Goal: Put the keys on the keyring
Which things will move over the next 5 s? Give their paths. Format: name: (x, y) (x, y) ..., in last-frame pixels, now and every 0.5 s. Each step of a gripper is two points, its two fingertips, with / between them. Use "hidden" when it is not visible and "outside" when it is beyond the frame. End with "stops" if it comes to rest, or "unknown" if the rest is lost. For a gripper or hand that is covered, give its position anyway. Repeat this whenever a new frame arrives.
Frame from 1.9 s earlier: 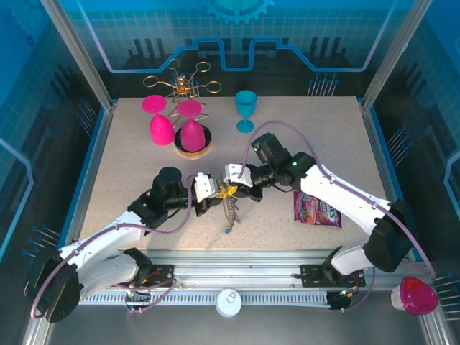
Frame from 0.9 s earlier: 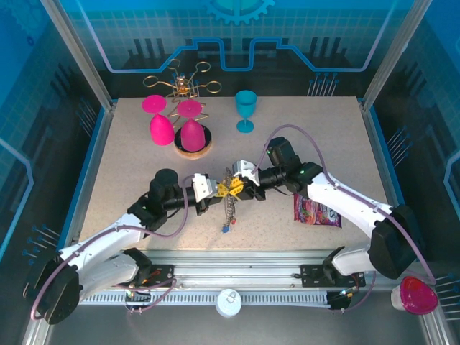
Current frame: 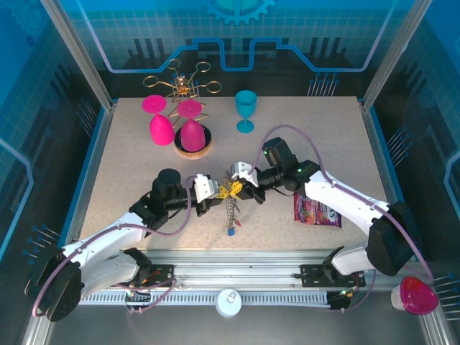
metal keyring plate with tagged keys: (230, 199) (229, 201) (229, 200) (228, 199) (229, 198) (230, 200) (229, 201) (227, 198) (227, 196) (220, 196) (225, 194)
robot's right gripper: (231, 194)/(231, 193) (231, 195)/(231, 194) (233, 198)/(233, 192) (232, 194)/(232, 189) (231, 193)/(231, 191) (231, 194)/(231, 193) (230, 198)/(229, 191) (237, 201)/(238, 190) (235, 194)/(235, 193) (230, 196)/(230, 196) (238, 191)/(239, 184)

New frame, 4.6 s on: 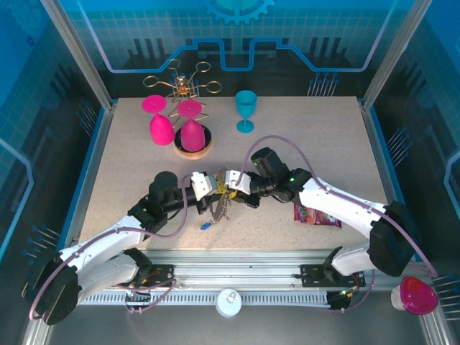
metal keyring plate with tagged keys: (218, 196) (226, 193) (229, 194) (230, 195) (228, 197) (229, 199) (230, 197) (230, 196) (229, 196) (230, 198) (231, 200)
key with black tag: (227, 199) (232, 201) (234, 199) (233, 200) (232, 200) (232, 203) (235, 202) (234, 200) (234, 200) (234, 203) (234, 206)
robot's right gripper: (230, 196)/(230, 194) (236, 191)/(237, 184) (232, 189)/(233, 183) (233, 190)/(233, 190) (232, 193)/(232, 192) (235, 194)/(235, 187) (232, 192)/(232, 188) (232, 190)/(232, 189) (231, 193)/(231, 192) (233, 194)/(232, 193) (233, 192)/(234, 186)

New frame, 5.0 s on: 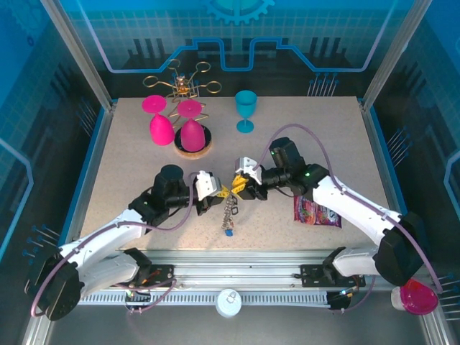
metal keyring plate with tagged keys: (231, 200) (231, 197) (228, 195) (227, 196) (228, 199) (226, 197) (226, 194) (227, 192) (223, 189) (222, 189) (226, 189)
key with black tag: (234, 206) (236, 203) (235, 200) (231, 203) (234, 202) (236, 200) (235, 198) (231, 197) (224, 196) (227, 198) (233, 198)
robot's left gripper: (229, 192)/(229, 193) (228, 189)/(229, 189) (229, 188)/(229, 188) (229, 185)/(229, 188) (228, 192)/(228, 192) (227, 189)/(227, 189) (227, 187)/(227, 187) (227, 186)/(228, 186) (228, 183)/(228, 183) stops

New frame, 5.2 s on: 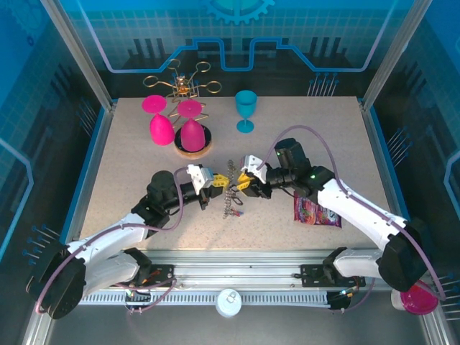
metal keyring plate with tagged keys: (229, 188) (230, 190) (230, 192) (230, 194) (229, 197) stops
robot's left gripper: (228, 180)/(228, 181) (230, 184)/(230, 184) (231, 184)/(231, 184) (230, 184)/(231, 187) (228, 191)/(229, 192) (229, 192)/(229, 192) (230, 189)/(230, 190) (230, 189)/(230, 189) (231, 189)/(231, 189) (230, 187)/(230, 189) (228, 190)/(228, 191)
robot's right gripper: (238, 188)/(239, 182) (235, 186)/(236, 181) (233, 186)/(233, 183) (234, 187)/(234, 186) (232, 193)/(232, 192) (234, 193)/(234, 187) stops

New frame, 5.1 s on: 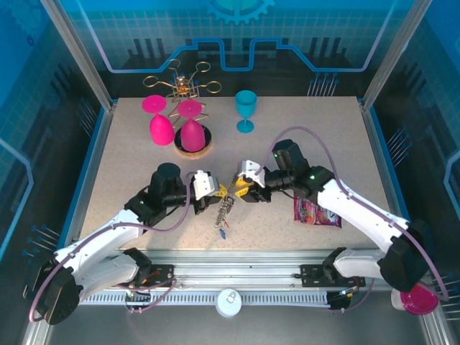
metal keyring plate with tagged keys: (229, 198) (229, 194) (230, 191) (222, 184) (226, 187) (232, 189) (221, 189) (201, 188) (219, 195) (222, 195) (223, 195)
key with black tag: (229, 204) (232, 200) (232, 198) (228, 195) (227, 197) (236, 199) (228, 198) (211, 196) hidden hidden (249, 195)
robot's left gripper: (227, 192)/(227, 192) (228, 185)/(228, 185) (228, 184)/(228, 184) (230, 181)/(230, 181) (228, 182)/(228, 182) (228, 184)/(228, 185) (200, 171)/(218, 191) (146, 162)/(174, 160) (149, 164)/(177, 163) (142, 165)/(170, 165) (150, 164)/(176, 166)
robot's right gripper: (237, 194)/(237, 186) (236, 195)/(237, 187) (234, 193)/(235, 187) (227, 190)/(227, 189) (235, 185)/(235, 184) (238, 183)/(238, 183) (237, 176)/(237, 175) (205, 176)/(205, 175) (243, 195)/(243, 193) (287, 167)/(301, 159) (297, 170)/(311, 167)

